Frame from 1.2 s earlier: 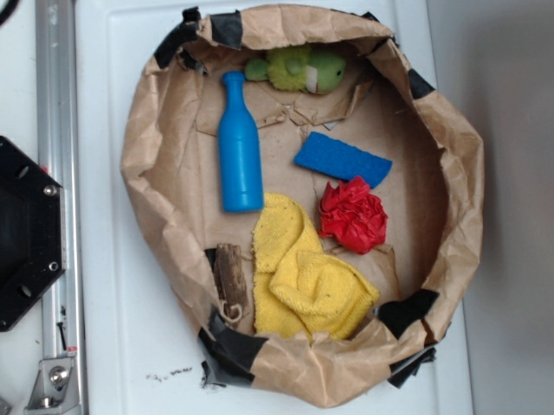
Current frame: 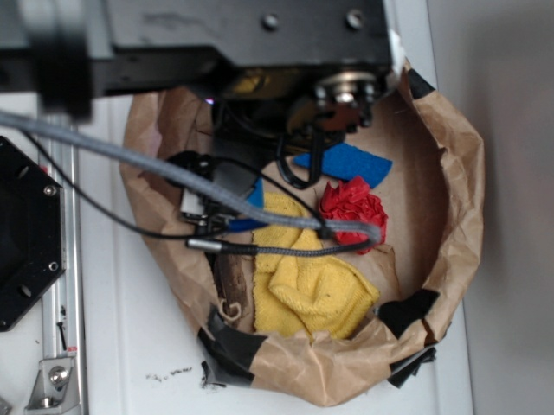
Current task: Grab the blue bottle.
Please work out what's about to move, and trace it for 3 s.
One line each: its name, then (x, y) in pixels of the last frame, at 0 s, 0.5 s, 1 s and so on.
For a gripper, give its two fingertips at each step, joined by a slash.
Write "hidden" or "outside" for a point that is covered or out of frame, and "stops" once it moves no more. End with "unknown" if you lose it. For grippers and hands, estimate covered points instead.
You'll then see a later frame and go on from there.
blue plastic bottle: (240, 147) (240, 147) (230, 144) (239, 144) (283, 164) (345, 197) (348, 185)
black robot gripper: (216, 130)/(290, 134) (225, 158)/(292, 143) (209, 157)/(265, 135) (216, 155)/(253, 125) (257, 174)/(281, 138) (313, 209)/(333, 168) (320, 202)/(336, 157)

